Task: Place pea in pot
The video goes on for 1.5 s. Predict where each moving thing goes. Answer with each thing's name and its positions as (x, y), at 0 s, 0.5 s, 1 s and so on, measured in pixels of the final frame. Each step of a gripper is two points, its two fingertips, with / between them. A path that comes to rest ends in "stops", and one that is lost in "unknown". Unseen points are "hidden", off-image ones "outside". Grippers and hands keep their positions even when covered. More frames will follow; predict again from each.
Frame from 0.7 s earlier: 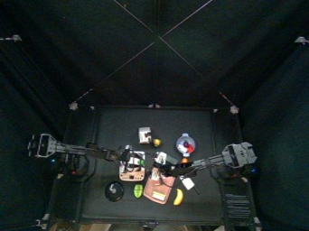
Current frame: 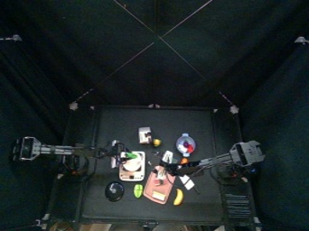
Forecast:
left gripper: (129, 159)/(131, 152) (128, 161)/(130, 154) (130, 164)/(132, 157) (129, 165)/(132, 156)
right gripper: (153, 170)/(157, 159) (158, 169)/(162, 158) stops

